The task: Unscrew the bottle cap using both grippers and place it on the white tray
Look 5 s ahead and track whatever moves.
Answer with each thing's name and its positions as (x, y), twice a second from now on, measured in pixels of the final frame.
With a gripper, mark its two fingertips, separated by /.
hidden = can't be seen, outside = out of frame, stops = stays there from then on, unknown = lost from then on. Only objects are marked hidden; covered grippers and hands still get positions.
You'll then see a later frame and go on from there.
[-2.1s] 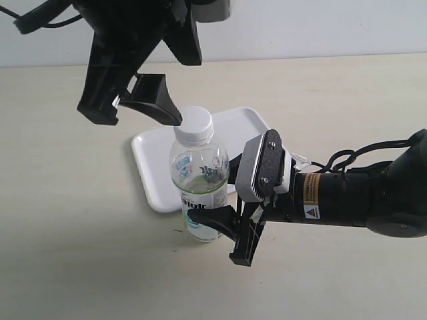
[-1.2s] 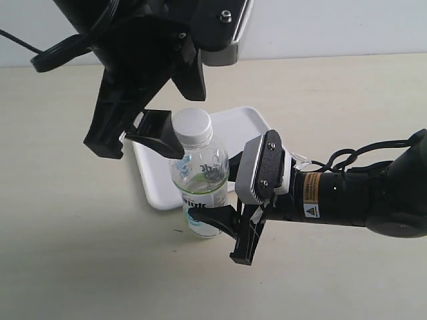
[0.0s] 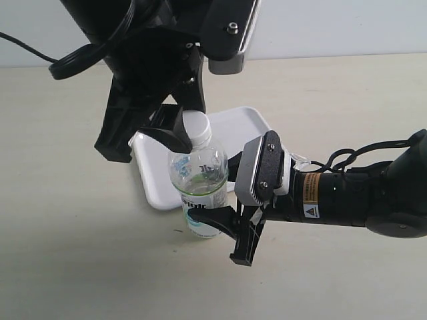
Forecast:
white bottle cap: (193, 127) (199, 128) hidden hidden (181, 47) (153, 105) (170, 120) hidden hidden hidden hidden
robot's left gripper: (199, 115)/(184, 153) (194, 120)/(207, 152) (186, 122)/(214, 144) (195, 102)/(224, 124) outside/(152, 13) (135, 91)/(135, 115) (173, 115)/(169, 137) (197, 129)/(192, 150) (197, 137)/(192, 157) (200, 124)/(196, 155) (197, 105)/(192, 138)

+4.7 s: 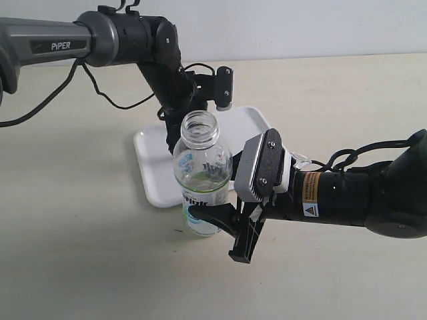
clear plastic bottle with lime label: (203, 175) (204, 173) (214, 164) (220, 160) (225, 160) (230, 161) stops
robot's left gripper: (199, 121)/(195, 153) (190, 94)/(184, 128) (132, 50)/(135, 88) (119, 29)/(130, 69) (113, 26)/(123, 66) (113, 25)/(123, 66) (111, 25)/(124, 66) (113, 22)/(138, 57) (170, 99)/(190, 118) (158, 88)/(153, 136) (147, 58)/(146, 63)
robot's right gripper: (192, 210)/(207, 173) (192, 207)/(208, 171) (207, 194)/(228, 165) (207, 194)/(229, 166) (217, 187)/(251, 145) (218, 181)/(253, 136) (232, 177)/(271, 127) (275, 124)/(334, 81) (326, 133)/(389, 105) (320, 141)/(379, 112) (324, 138)/(377, 113)

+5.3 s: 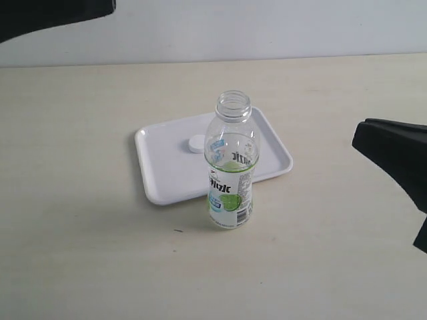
robot's left gripper: outside (69, 115)/(69, 116) outside outside outside outside outside outside outside outside outside
robot's right gripper: (349, 128)/(353, 126) (339, 185)/(339, 185) (342, 198)/(342, 198) (340, 198)/(340, 197) (345, 196)/(346, 196) outside outside outside outside stops

